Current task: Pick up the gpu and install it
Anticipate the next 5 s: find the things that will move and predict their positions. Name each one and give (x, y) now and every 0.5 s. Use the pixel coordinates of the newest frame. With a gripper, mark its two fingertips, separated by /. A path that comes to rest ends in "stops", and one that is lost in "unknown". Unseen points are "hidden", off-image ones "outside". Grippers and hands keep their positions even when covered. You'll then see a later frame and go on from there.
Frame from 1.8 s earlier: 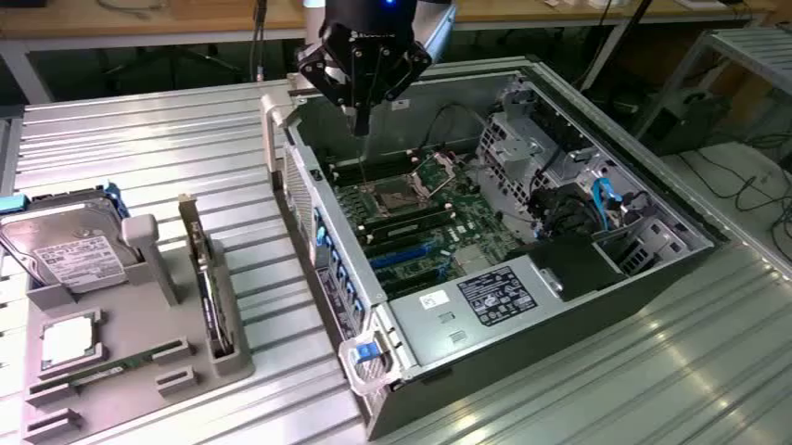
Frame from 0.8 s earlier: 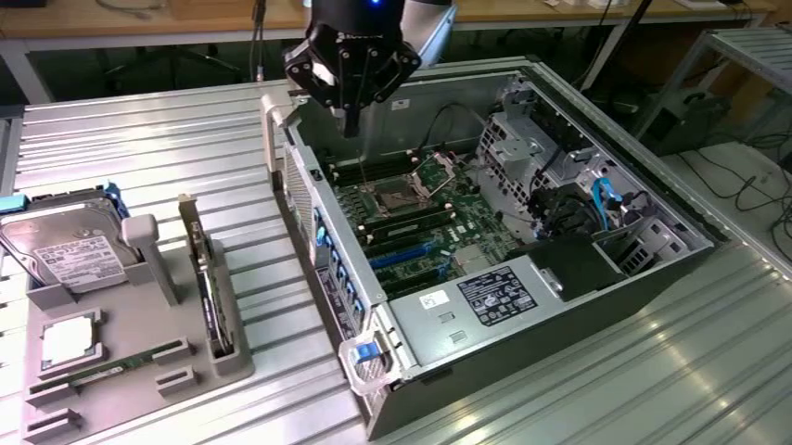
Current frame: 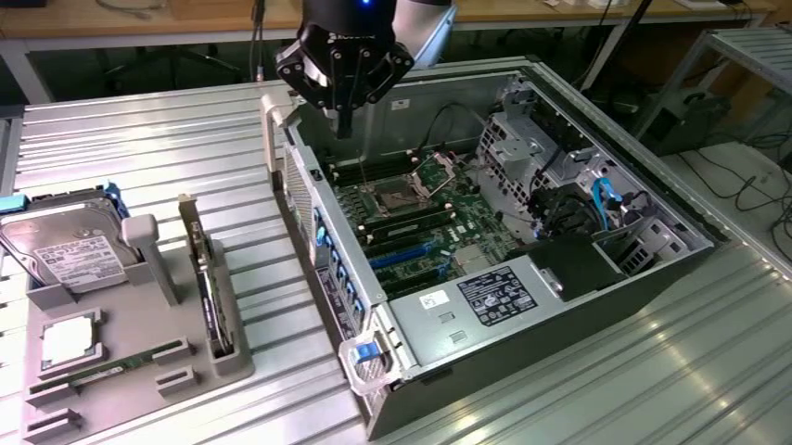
gripper: (344, 133)/(343, 134) (341, 134)/(341, 134) (339, 134)/(338, 134) (335, 135)/(335, 135) (332, 135)/(331, 135) (329, 136)/(328, 136) (326, 136)/(326, 136) (323, 137)/(323, 137) (321, 137)/(320, 137) (317, 138)/(317, 138) (313, 139)/(313, 139)

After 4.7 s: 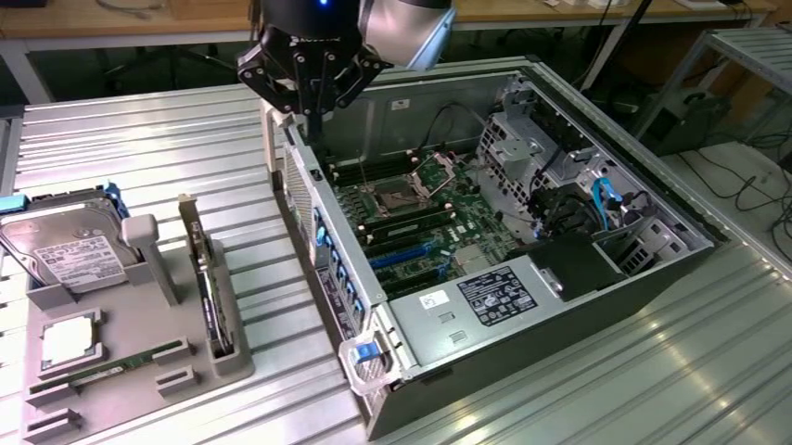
gripper: (315, 138)/(315, 138) (311, 139)/(311, 139) (306, 140)/(306, 140) (286, 144)/(286, 144) (265, 149)/(264, 149) (260, 150)/(260, 150) (255, 152)/(255, 152) (250, 155)/(249, 155) (245, 158)/(244, 158) (237, 162)/(236, 162) (230, 165)/(229, 165)

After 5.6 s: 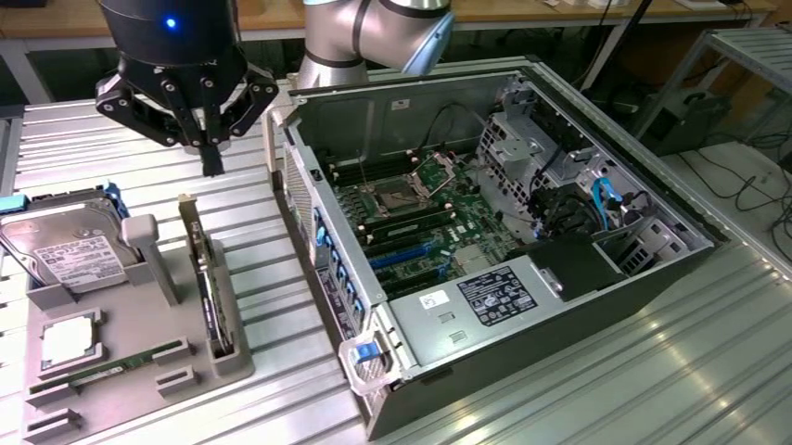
gripper: (218, 169)/(217, 169) (209, 172)/(208, 172) (202, 174)/(202, 174) (191, 177)/(190, 177) (181, 180)/(181, 180) (175, 191)/(175, 191) (167, 198)/(167, 199) stops

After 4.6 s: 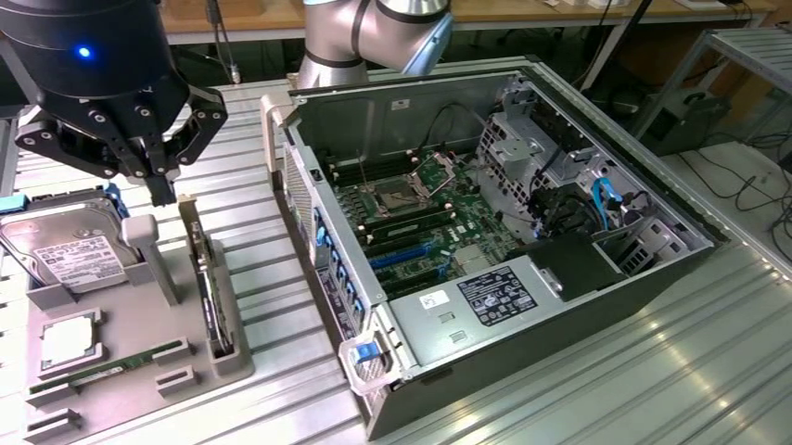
gripper: (167, 198)/(166, 199) (173, 197)/(160, 200) (188, 193)/(144, 202) (198, 192)/(133, 205) (199, 195)/(135, 208) (200, 198)/(136, 211) (201, 201)/(138, 214) (201, 203)/(139, 217) (203, 207)/(141, 221) (204, 212)/(144, 225) (205, 215)/(145, 228)

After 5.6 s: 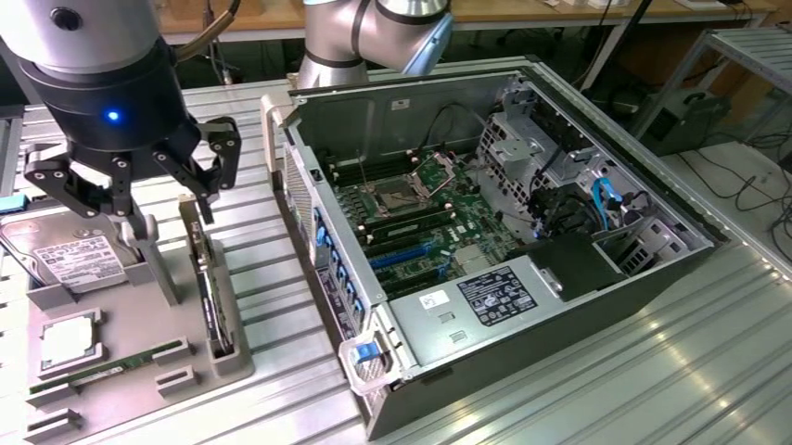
gripper: (206, 219)/(147, 232) (207, 222)/(149, 235) (208, 225)/(150, 238) (210, 228)/(152, 241) (211, 231)/(154, 244) (212, 234)/(156, 247) (213, 236)/(157, 250) (214, 240)/(159, 254) (215, 243)/(161, 257) (216, 245)/(162, 259) (217, 249)/(164, 263)

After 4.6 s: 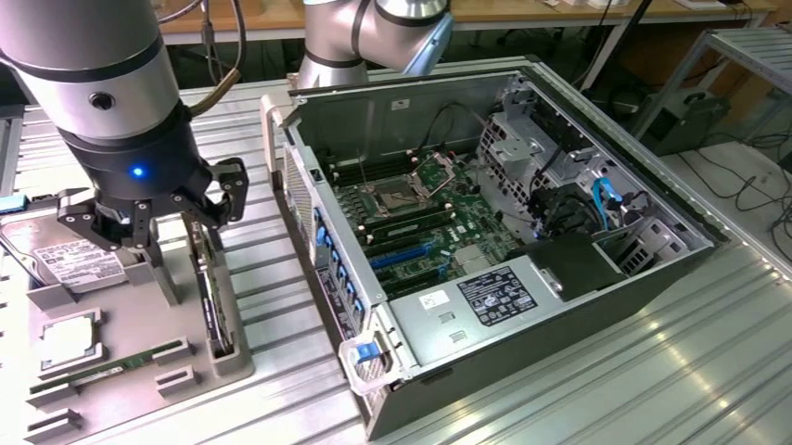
gripper: (216, 246)/(163, 260) (218, 249)/(165, 263) (219, 252)/(166, 266) (220, 255)/(168, 269) (221, 258)/(170, 272) (222, 261)/(172, 275) (224, 263)/(173, 278) (224, 266)/(175, 281) (225, 269)/(176, 283) (227, 272)/(178, 287) (228, 275)/(179, 289)

